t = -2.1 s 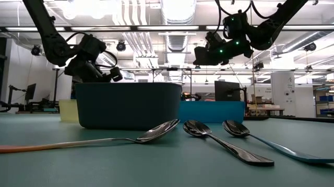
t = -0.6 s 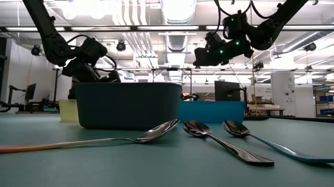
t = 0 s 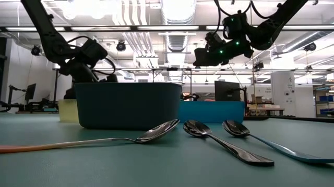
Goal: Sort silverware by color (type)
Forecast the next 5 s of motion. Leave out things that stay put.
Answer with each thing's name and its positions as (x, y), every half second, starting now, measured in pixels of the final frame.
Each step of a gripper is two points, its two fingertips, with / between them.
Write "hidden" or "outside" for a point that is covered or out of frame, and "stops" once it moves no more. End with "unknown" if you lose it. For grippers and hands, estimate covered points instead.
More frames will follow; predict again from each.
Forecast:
robot's left gripper: (100, 102)/(107, 100) (98, 103)/(105, 100) (99, 98)/(106, 96) (97, 94)/(104, 92) (107, 79)/(113, 77) (117, 60)/(122, 59) (124, 48)/(128, 46) (137, 20)/(139, 14) (131, 37)/(131, 30) (108, 73)/(104, 68) (108, 98)/(99, 93)
robot's right gripper: (193, 64)/(196, 64) (193, 64)/(196, 64) (193, 64)/(196, 64) (193, 64)/(196, 64) (188, 57)/(190, 58) (174, 54)/(175, 58) (174, 35)/(174, 41) (217, 37)/(215, 44) (273, 54)/(268, 60) (273, 54)/(268, 60) (272, 52)/(267, 57)

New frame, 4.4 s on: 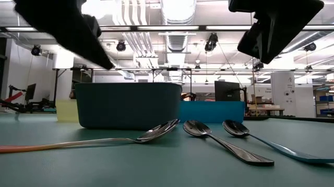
orange-handled spoon: (88, 141) (88, 141) (89, 141) (89, 141) (87, 140) (90, 131) (109, 88) (129, 46) (144, 26) (153, 40) (161, 49)
robot's left gripper: (109, 66)/(105, 61) (106, 94)/(97, 88) (105, 129)/(97, 132) (111, 151)/(107, 161) (103, 158)/(103, 159) (94, 138)/(94, 138) (96, 88)/(96, 88) (133, 20)/(133, 20) (150, 29)/(150, 29) (158, 46)/(158, 46) (164, 49)/(164, 49)
robot's right gripper: (273, 55)/(268, 60) (271, 53)/(266, 58) (290, 46)/(283, 52) (296, 45)/(289, 51) (291, 46)/(284, 52) (290, 47)/(283, 52) (288, 47)/(281, 52) (266, 29)/(259, 33) outside outside (197, 16)/(196, 17)

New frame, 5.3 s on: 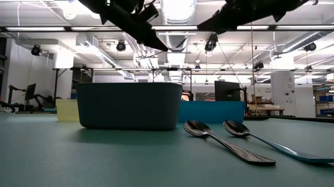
orange-handled spoon: (163, 50) (176, 61) (183, 77) (188, 83) (193, 89) (196, 94) (196, 97) (196, 100) hidden hidden hidden
robot's left gripper: (167, 50)/(167, 50) (177, 61)/(177, 61) (185, 77)/(185, 77) (192, 80)/(192, 80) (195, 88)/(195, 88) (199, 94)/(199, 94) (200, 95)/(200, 95) (198, 99)/(198, 99) (195, 101)/(195, 101) (195, 102)/(195, 102) (196, 91)/(196, 91)
robot's right gripper: (198, 26)/(197, 27) (201, 29)/(200, 30) (206, 27)/(204, 28) (208, 25)/(206, 26) (208, 25)/(206, 26) (208, 25)/(206, 26) (208, 25)/(206, 27) stops

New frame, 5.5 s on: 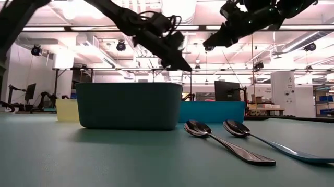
blue-handled spoon: (276, 145) (276, 145) (276, 145) (276, 145) (276, 145) (276, 145) (276, 145) (276, 145) (276, 145) (270, 131) (261, 108)
robot's left gripper: (191, 70)/(191, 70) (174, 51)/(174, 51) (164, 29)/(164, 29) (147, 2)/(147, 2) outside outside outside outside outside stops
robot's right gripper: (203, 44)/(203, 45) (200, 42)/(201, 44) (197, 29)/(197, 33) (205, 17)/(206, 23) (198, 30)/(201, 37) (206, 46)/(210, 51) (233, 74)/(240, 79) (254, 107)/(264, 110) (247, 133)/(268, 135) (257, 140)/(265, 140) (259, 139)/(260, 139)

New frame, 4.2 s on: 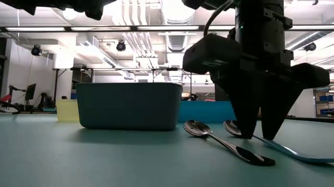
blue-handled spoon: (276, 145) (267, 122) (257, 99) (248, 76) (226, 65) (203, 54) (186, 45) (188, 46) (189, 47) (185, 45) (152, 56)
robot's left gripper: outside outside outside (120, 5)/(120, 5) (132, 12)/(132, 11) (149, 25)/(150, 21) (161, 35)/(164, 30) (171, 36)/(175, 32) (172, 37)/(172, 37) (171, 34)/(171, 34) (155, 52)/(155, 52)
robot's right gripper: (251, 139)/(269, 140) (258, 140)/(260, 140) (258, 129)/(258, 129) (235, 77)/(235, 77) (203, 41)/(204, 41) (183, 39)/(184, 39) (181, 45)/(181, 45) (181, 46)/(181, 46) (181, 47)/(181, 47) (180, 48)/(181, 46) (180, 45)/(183, 42)

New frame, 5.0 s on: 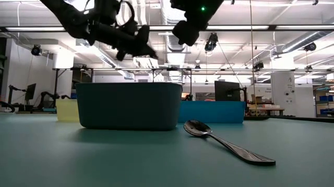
blue-handled spoon: (152, 56) (125, 66) (97, 76) hidden hidden hidden hidden hidden hidden hidden hidden
robot's left gripper: (155, 52)/(155, 52) (121, 57)/(121, 57) (99, 70)/(99, 70) (99, 77)/(99, 77) (99, 86)/(99, 86) (100, 91)/(101, 91) (98, 94)/(99, 94) (98, 94)/(99, 94) (97, 95)/(98, 95) (96, 95)/(100, 95) (108, 94)/(111, 93)
robot's right gripper: (180, 45)/(183, 42) (184, 54)/(186, 52) (186, 60)/(188, 58) (179, 70)/(181, 69) (179, 77)/(181, 76) (181, 79)/(183, 78) stops

